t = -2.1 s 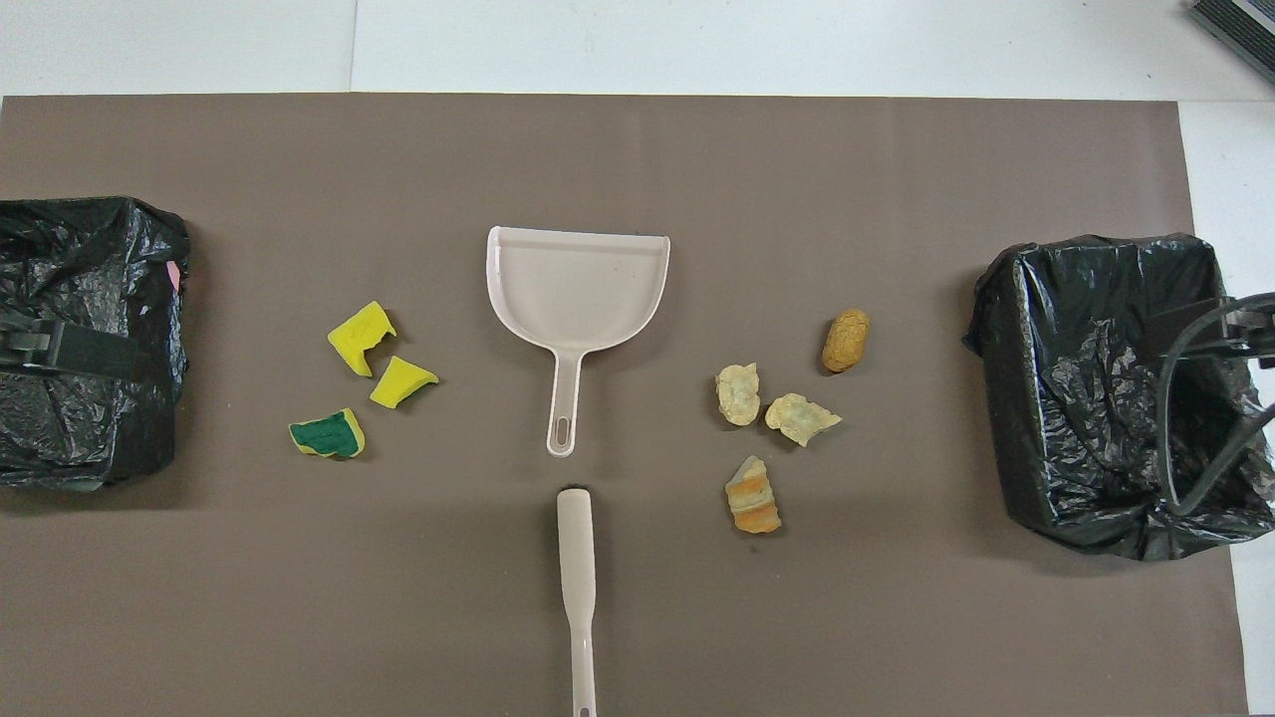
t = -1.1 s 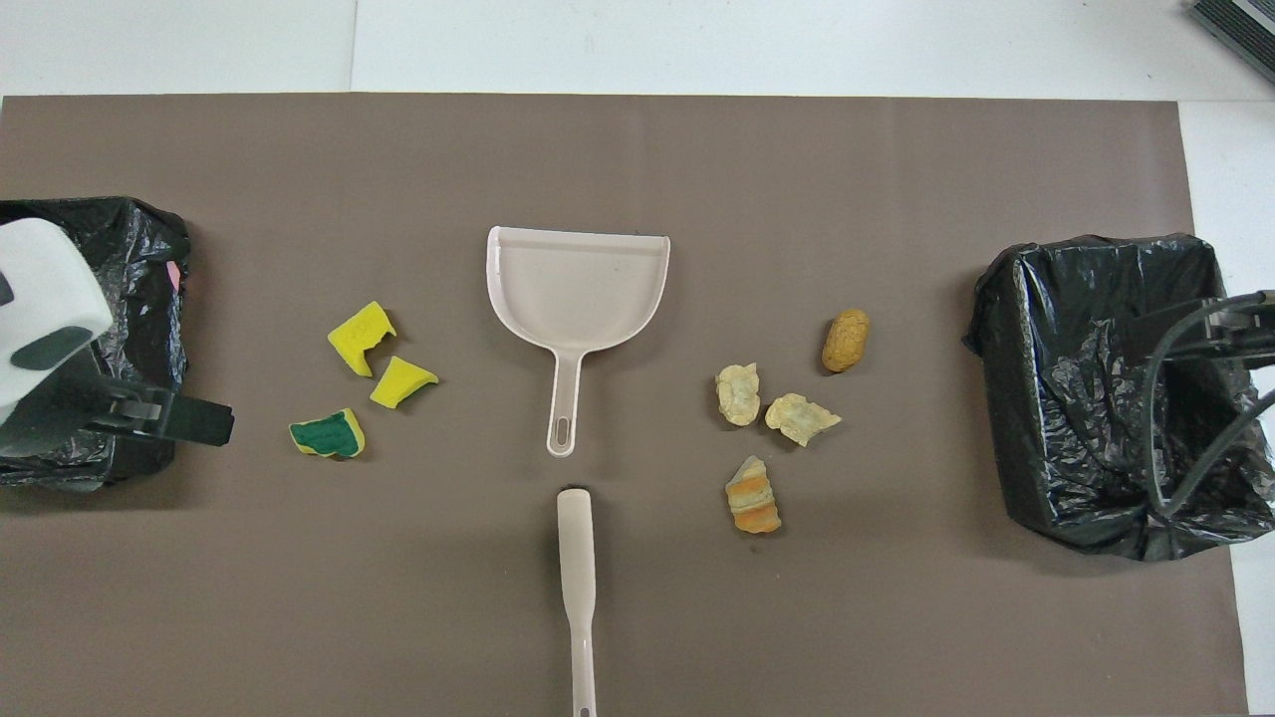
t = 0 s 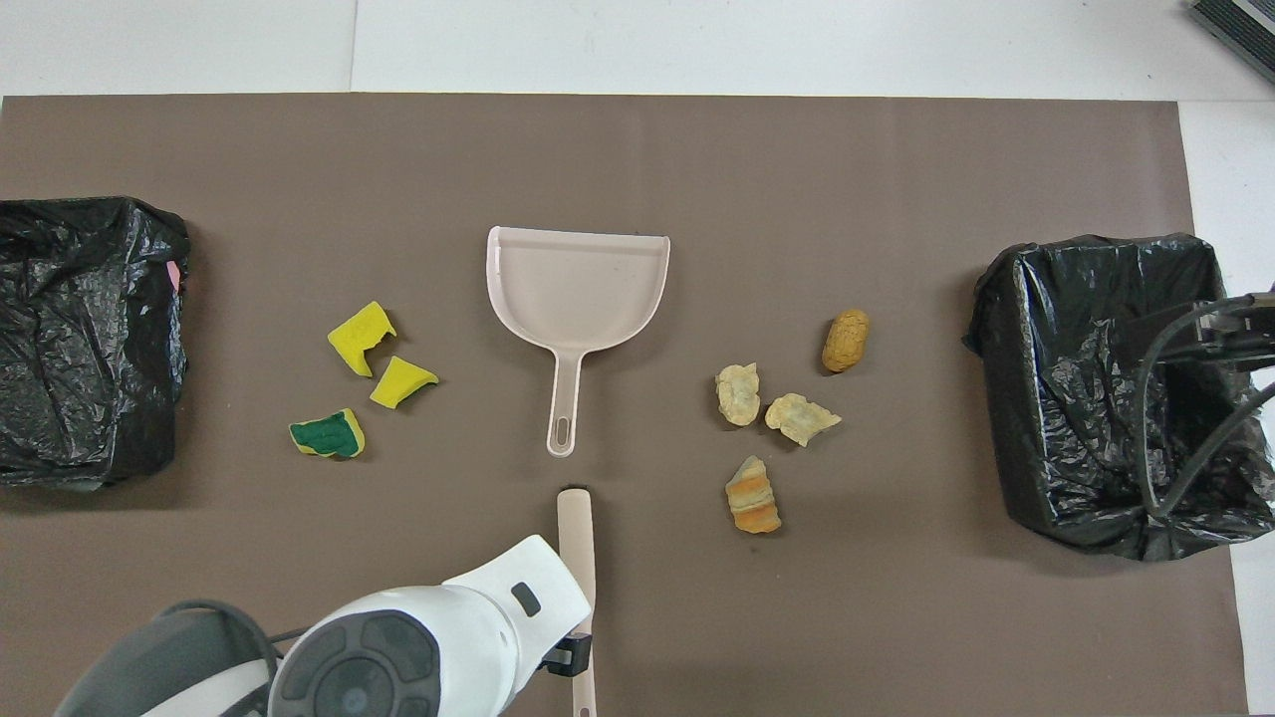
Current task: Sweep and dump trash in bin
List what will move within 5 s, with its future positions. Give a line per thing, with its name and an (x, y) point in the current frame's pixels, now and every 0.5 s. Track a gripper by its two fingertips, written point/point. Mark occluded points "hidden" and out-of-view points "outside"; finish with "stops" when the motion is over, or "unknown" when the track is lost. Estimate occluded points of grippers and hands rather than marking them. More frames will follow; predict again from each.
beige hand brush: (578, 601) (578, 601) (578, 601) (578, 601) (578, 607) (478, 567) (347, 466) (215, 375) (173, 363) stops
robot's left gripper: (554, 635)/(459, 622) (622, 644)/(540, 643) (626, 662)/(549, 663) (603, 666)/(572, 666) (585, 666)/(563, 667) (492, 634)/(467, 633) (345, 538)/(319, 537) (204, 433)/(178, 432) (156, 434)/(131, 432) (166, 428)/(142, 426) (166, 428)/(142, 426)
robot's right gripper: (1239, 355)/(1126, 353) (1235, 359)/(1124, 357) (1233, 371)/(1121, 369) (1230, 376)/(1119, 375) (1227, 381)/(1117, 379) (1139, 357)/(1035, 354) (923, 337)/(831, 320) (729, 350)/(647, 324) (600, 370)/(524, 354) (598, 390)/(534, 386) (582, 399)/(558, 397)

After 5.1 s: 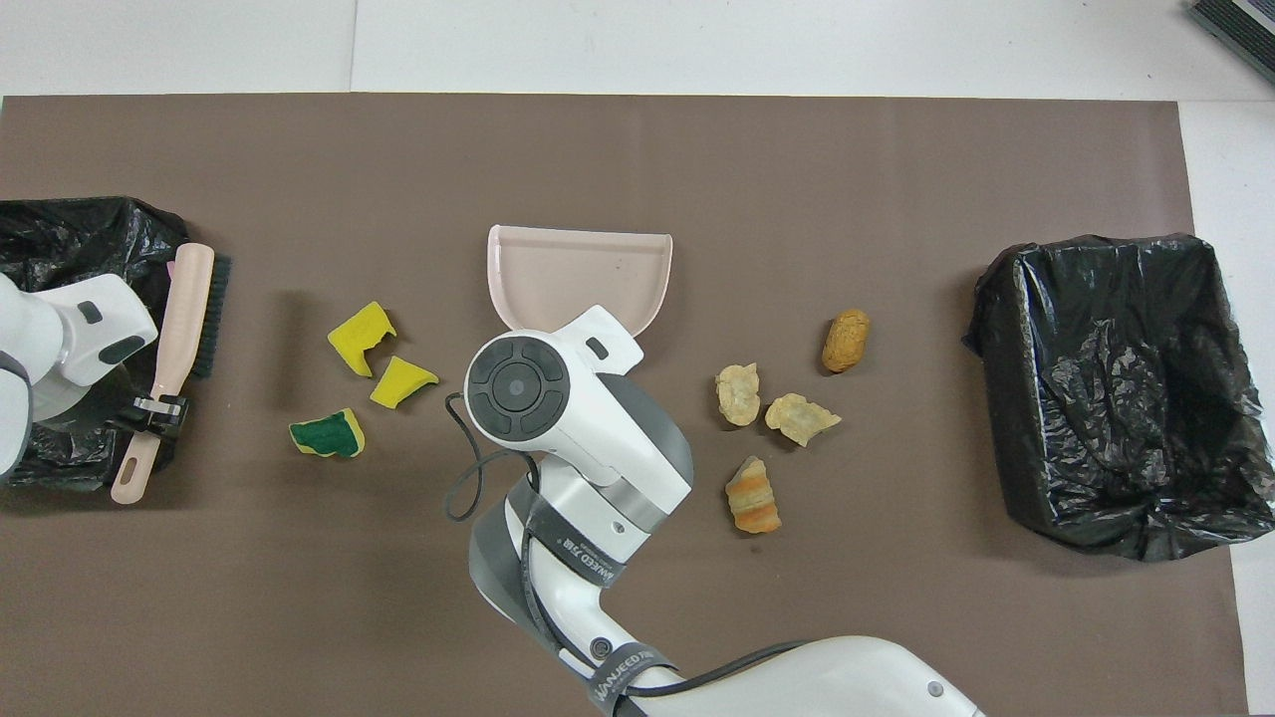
beige dustpan: (578, 301) (577, 297) (602, 335) (623, 374) (641, 397) (626, 414) (594, 416) stops
beige hand brush: (171, 363) (175, 369) (190, 403) (201, 426) (263, 442) (395, 462) (489, 481) (444, 431) (371, 353) (385, 367) (431, 424)
notched yellow sponge piece: (361, 337) (361, 337) (361, 337) (361, 337) (361, 337) (403, 329) (440, 323) (440, 323) (440, 323) (459, 334) (510, 358)
small yellow sponge piece: (402, 380) (402, 380) (402, 380) (402, 380) (402, 380) (452, 375) (522, 362) (548, 354) (548, 354) (548, 354) (572, 360)
green and yellow sponge piece: (329, 434) (329, 434) (329, 434) (329, 434) (348, 442) (441, 456) (562, 433) (610, 406) stops
robot's left gripper: (166, 428)/(142, 426) (172, 439)/(148, 438) (192, 465)/(169, 467) (213, 501)/(190, 503) (322, 505)/(300, 509) (439, 513)/(418, 516) (528, 541)/(507, 543) (454, 496)/(432, 497) (346, 395)/(325, 391) (373, 415)/(353, 410) (432, 499)/(412, 492)
robot's right gripper: (582, 398)/(557, 397) (619, 379)/(593, 387) (707, 398)/(686, 416) (727, 394)/(721, 420) (756, 380)/(759, 406) (726, 387)/(729, 412) (699, 392)/(700, 417) stops

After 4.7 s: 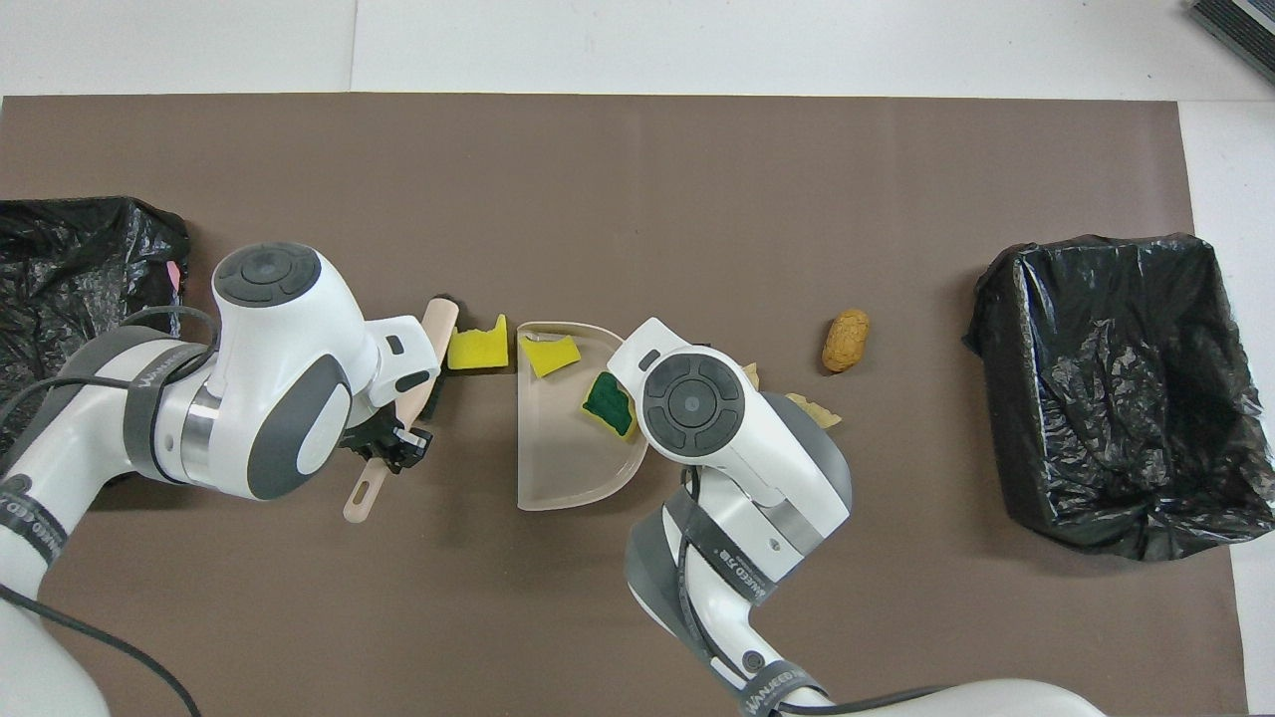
beige dustpan: (590, 416) (590, 415) (598, 398) (694, 344) (733, 329) (1019, 348) (1192, 368) (1224, 379) (1241, 380) (1247, 371) (1220, 370)
beige hand brush: (408, 402) (453, 446) (398, 419) (401, 447) (419, 460) (526, 523) (577, 557) (576, 561) stops
notched yellow sponge piece: (478, 345) (542, 370) (559, 359) (653, 308) (689, 293) (969, 316) (1133, 337) (1134, 358) (1098, 382) stops
small yellow sponge piece: (548, 354) (596, 365) (614, 350) (710, 297) (746, 281) (1029, 298) (1196, 315) (1209, 323) (1204, 329) (1183, 327) (1147, 341)
green and yellow sponge piece: (610, 406) (618, 418) (628, 403) (724, 357) (760, 343) (1047, 358) (1215, 373) (1229, 384) (1230, 396) (1190, 406) (1106, 440)
robot's left gripper: (397, 461)/(377, 456) (443, 509)/(423, 501) (389, 480)/(368, 473) (381, 509)/(356, 507) (557, 580)/(532, 581) (582, 606)/(559, 606) (590, 616)/(569, 616) (588, 613)/(567, 613) (605, 609)/(548, 611) (601, 558)/(523, 567) (471, 450)/(389, 465)
robot's right gripper: (700, 393)/(700, 418) (702, 394)/(703, 418) (707, 385)/(707, 409) (815, 326)/(816, 354) (1025, 282)/(1026, 311) (1245, 302)/(1250, 332) outside outside outside outside outside

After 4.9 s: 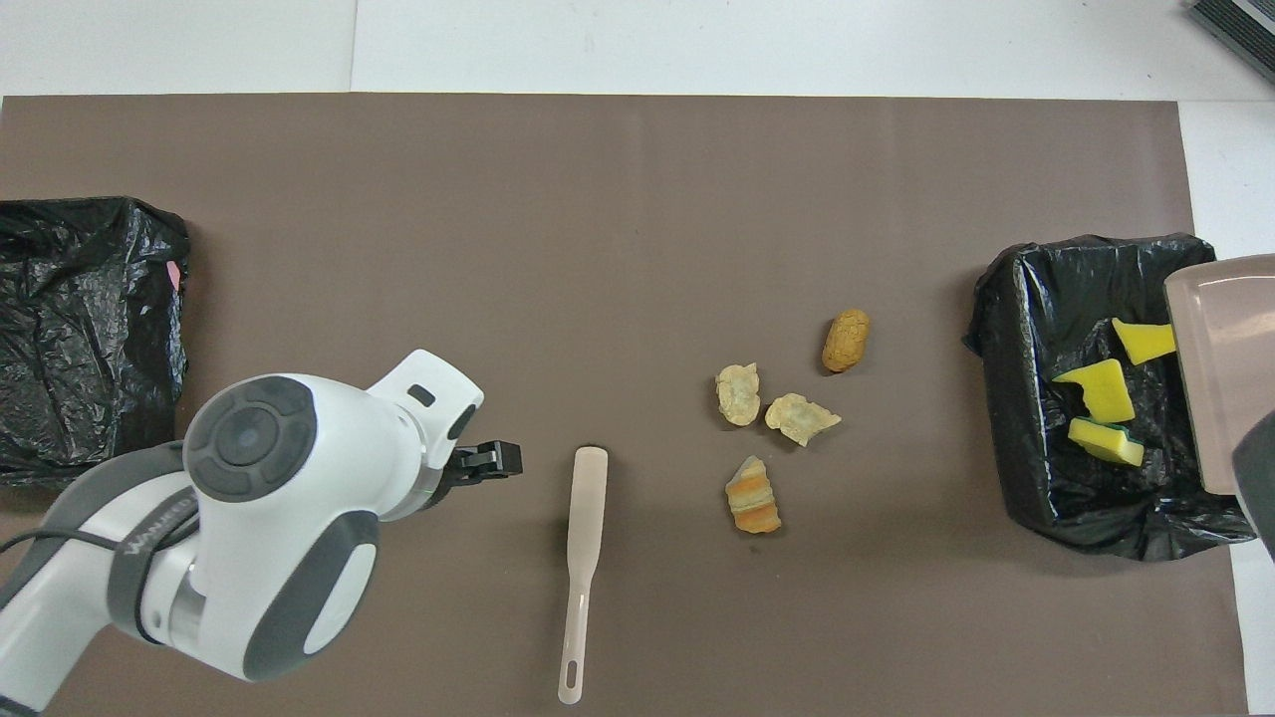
beige dustpan: (1241, 372) (1144, 361) (967, 313) (806, 276) (677, 271) (598, 264) (586, 264) stops
robot's left gripper: (503, 465)/(421, 480) (354, 418)/(273, 427) (190, 379)/(103, 388) (125, 345)/(21, 348) (106, 338)/outside (81, 346)/outside (87, 346)/outside (91, 347)/outside (94, 351)/outside (101, 350)/outside (362, 279)/(267, 276)
robot's right gripper: outside outside (1101, 393)/(1079, 416) (872, 390)/(845, 398) (684, 384)/(657, 384) (584, 366)/(560, 363) (605, 352)/(528, 340) (639, 401)/(556, 391) (668, 515)/(585, 505) (639, 593)/(560, 580) (613, 617)/(546, 606)

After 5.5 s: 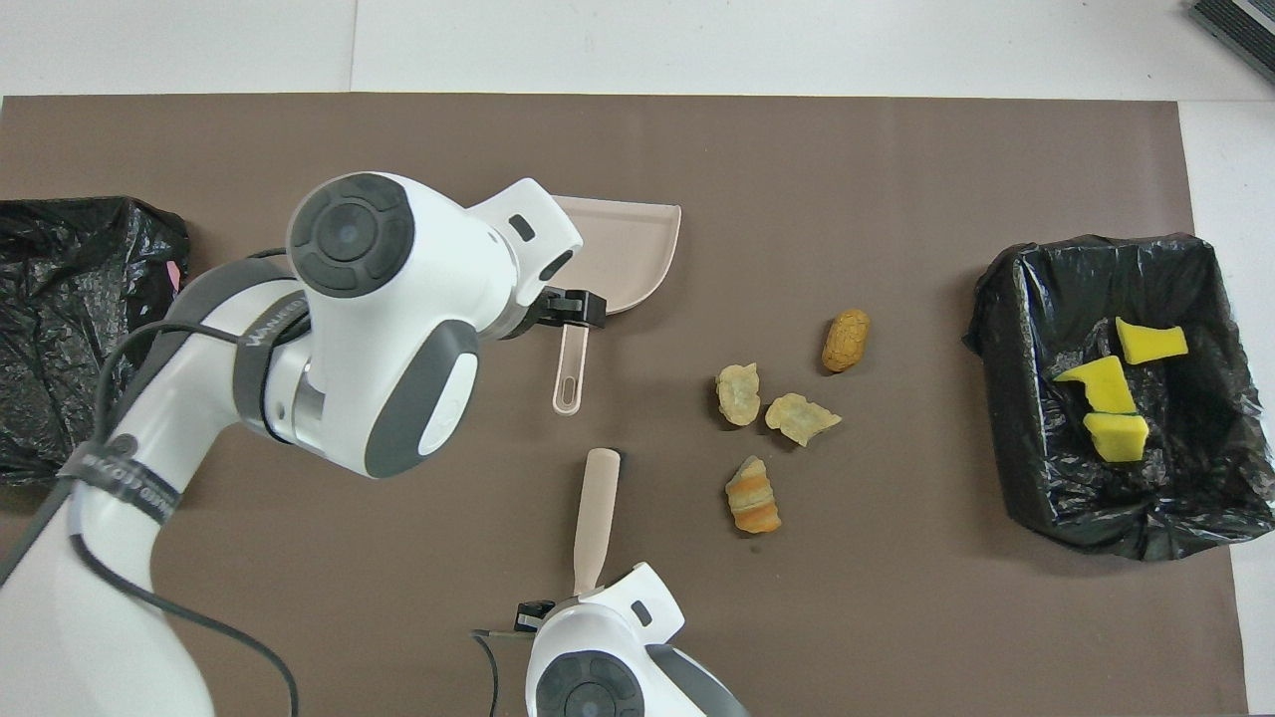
beige dustpan: (586, 265) (586, 265) (586, 265) (579, 265) (555, 265) (531, 270) (519, 279) (518, 281) (521, 283) (509, 295) (486, 348)
beige hand brush: (588, 568) (615, 566) (675, 546) (843, 479) (928, 428) (929, 406) (888, 406) (805, 424) (808, 414) (828, 417) (823, 499)
golden oval nugget: (845, 339) (845, 339) (845, 339) (845, 339) (845, 339) (845, 339) (832, 342) (737, 365) (710, 369) stops
pale rounded bread piece: (739, 392) (739, 392) (739, 392) (739, 392) (739, 392) (739, 392) (739, 392) (693, 408) (679, 413) stops
pale pointed bread piece: (801, 418) (801, 418) (801, 418) (801, 418) (801, 418) (801, 418) (801, 418) (746, 430) (733, 430) stops
robot's left gripper: (581, 311)/(500, 304) (602, 361)/(530, 351) (596, 372)/(548, 365) (581, 376)/(557, 372) (522, 369)/(499, 361) (460, 370)/(440, 355) (453, 385)/(427, 365) (472, 386)/(414, 342) (457, 382)/(435, 365) (407, 387)/(390, 368) (323, 427)/(314, 402)
robot's right gripper: (591, 612)/(571, 609) (620, 613)/(599, 608) (743, 575)/(719, 572) (894, 505)/(870, 505) (994, 460)/(973, 463) (949, 452)/(930, 455) (886, 467)/(867, 470) (830, 477)/(812, 485) (831, 456)/(812, 466) (865, 478)/(843, 481) (842, 575)/(820, 572)

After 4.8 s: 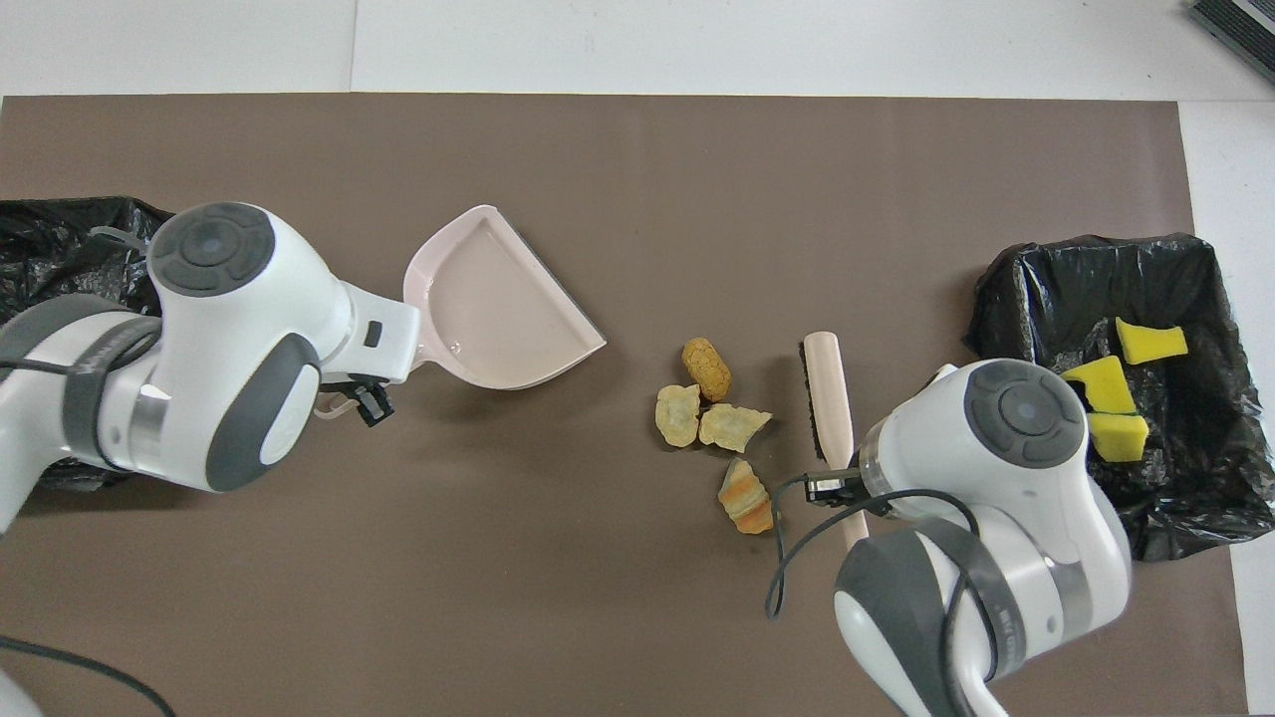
beige dustpan: (484, 313) (495, 382) (520, 381) (538, 382) (534, 375) (530, 366) (530, 363) (528, 360) (511, 333) (487, 301) (446, 261)
beige hand brush: (835, 442) (802, 559) (765, 551) (729, 508) (725, 475) (726, 426) (771, 375) (667, 403) (681, 412) (686, 435) (669, 494)
golden oval nugget: (705, 368) (705, 368) (704, 363) (699, 347) (696, 338) (691, 327) (683, 331) (602, 365) (584, 353) (559, 330) (520, 287)
pale rounded bread piece: (677, 414) (677, 414) (671, 412) (655, 406) (596, 385) (520, 356) (518, 353) (515, 351) (489, 329) (455, 302) (408, 265)
pale pointed bread piece: (733, 428) (733, 428) (726, 421) (707, 402) (645, 376) (563, 342) (560, 339) (557, 336) (530, 311) (496, 280) (454, 241)
orange striped bread piece: (747, 498) (746, 497) (729, 485) (691, 454) (634, 433) (560, 406) (560, 400) (558, 398) (535, 375) (507, 345) (470, 305)
robot's left gripper: (307, 411)/(296, 386) (382, 428)/(375, 403) (412, 422)/(407, 397) (413, 420)/(407, 396) (412, 420)/(406, 395) (413, 420)/(404, 397) (414, 421)/(404, 398) (414, 421)/(404, 398) (412, 420)/(401, 397) (387, 386)/(371, 365) (262, 361)/(244, 340)
robot's right gripper: (850, 540)/(828, 539) (788, 615)/(767, 610) (739, 564)/(719, 559) (665, 526)/(645, 524) (611, 540)/(590, 540) (751, 480)/(730, 480) (803, 424)/(783, 428) (685, 461)/(667, 469) (657, 486)/(638, 493) (724, 495)/(702, 501) (659, 596)/(636, 600)

